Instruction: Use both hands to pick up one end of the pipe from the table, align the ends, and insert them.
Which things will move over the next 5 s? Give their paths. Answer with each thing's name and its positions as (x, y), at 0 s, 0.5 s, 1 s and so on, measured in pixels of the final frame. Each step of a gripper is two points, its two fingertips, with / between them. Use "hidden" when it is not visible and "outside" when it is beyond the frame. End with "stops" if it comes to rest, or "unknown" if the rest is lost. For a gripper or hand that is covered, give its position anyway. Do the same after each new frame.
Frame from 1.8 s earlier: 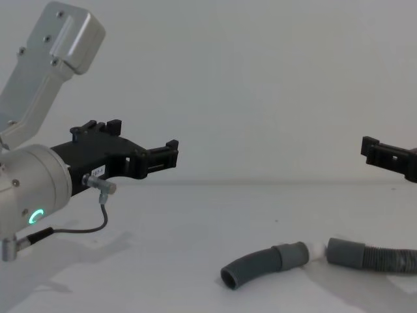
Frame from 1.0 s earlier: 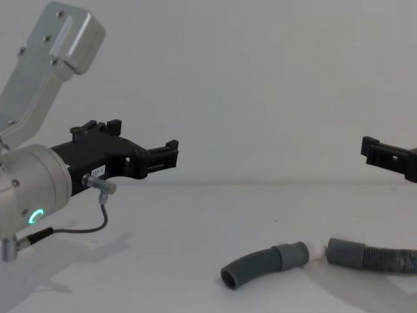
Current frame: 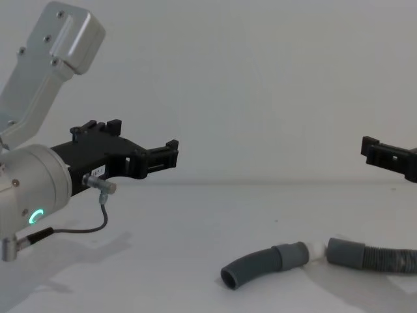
left gripper: (173, 147)/(115, 127) (191, 149)/(135, 130) (209, 151)/(155, 133) (229, 158)/(180, 139) (251, 175)/(208, 151) (257, 200)/(217, 169) (264, 224)/(226, 188) (271, 245)/(236, 205) (277, 258)/(243, 215) (283, 267)/(248, 223) (288, 275)/(252, 231)
right gripper: (367, 146)/(416, 132) (363, 150)/(412, 135) (360, 154)/(407, 138) (361, 162)/(401, 145) (369, 177)/(394, 156) (368, 188)/(389, 167) (365, 201)/(384, 180) (362, 210)/(381, 191) (361, 219)/(379, 199) (361, 229)/(377, 208) (360, 238)/(376, 216)

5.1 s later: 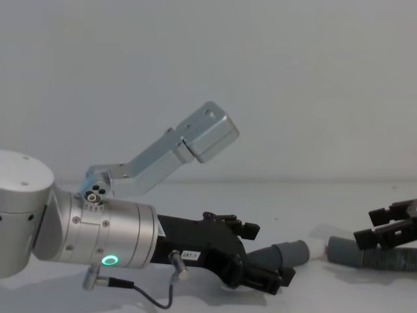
left gripper: (289, 277)/(253, 232) (291, 280)/(256, 235) (293, 281)/(258, 237) (293, 282)/(258, 238) (292, 285)/(256, 240) (289, 287)/(254, 242) (288, 287)/(253, 244) (287, 287)/(254, 246) (286, 286)/(256, 247) (285, 284)/(257, 248) (283, 282)/(258, 250)
right gripper: (360, 240)/(375, 218) (366, 248)/(380, 226) (371, 258)/(384, 234) (373, 266)/(385, 239) (373, 267)/(384, 240) (371, 269)/(382, 240) (371, 269)/(382, 241) (370, 267)/(380, 244) (371, 262)/(378, 247) stops

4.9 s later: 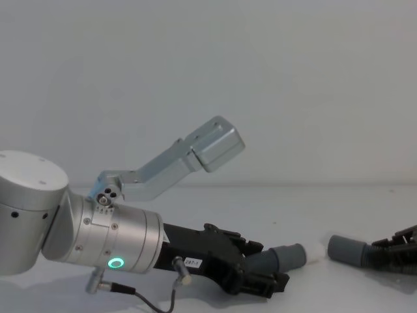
gray hose with white connector: (272, 262) (272, 262) (275, 263) (277, 263) (278, 263) (278, 263) (273, 253) (264, 215) (265, 177) (262, 172) (258, 173)
gray hose with gray socket: (373, 256) (373, 256) (373, 256) (373, 256) (373, 256) (373, 256) (378, 248) (394, 224) (404, 187) (403, 166) (400, 158)
left gripper: (283, 282)/(258, 250) (281, 280)/(259, 252) (279, 278)/(260, 254) (276, 276)/(262, 255) (275, 275)/(262, 256) (274, 275)/(262, 256) (269, 265)/(256, 247) (260, 226)/(249, 208) (258, 190)/(249, 169) (252, 184)/(247, 161) (247, 184)/(245, 160)
right gripper: (371, 261)/(377, 248) (371, 261)/(377, 248) (371, 261)/(377, 248) (371, 261)/(377, 248) (371, 260)/(377, 248) (371, 260)/(377, 248) (377, 252)/(383, 239) (406, 232)/(410, 217) outside outside outside

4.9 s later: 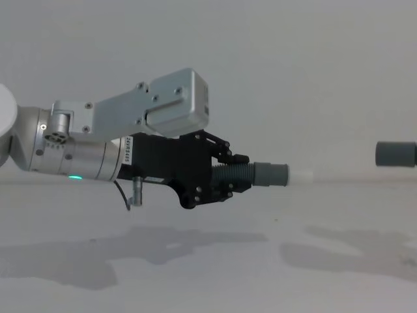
gray hose with white connector: (257, 174) (260, 169) (262, 167) stops
gray hose with gray socket: (401, 154) (397, 174) (395, 174) (392, 162) (383, 162) (377, 164) (371, 166) stops
left gripper: (246, 185)/(244, 161) (249, 181)/(248, 155) (251, 179)/(250, 153) stops
right gripper: outside (416, 190)/(414, 164) (414, 182)/(411, 157) (411, 169)/(405, 144) (392, 169)/(387, 146) (382, 171)/(378, 147) (375, 173)/(371, 150) stops

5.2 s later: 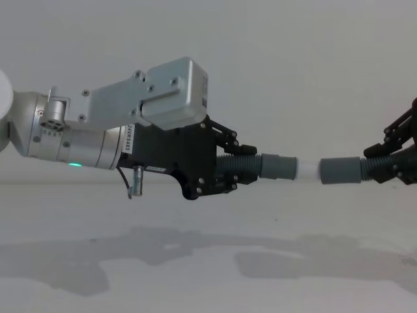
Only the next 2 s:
gray hose with gray socket: (369, 168) (367, 167) (363, 166) stops
right gripper: (373, 175)/(368, 152) (371, 173)/(366, 151) (367, 171)/(362, 149) stops

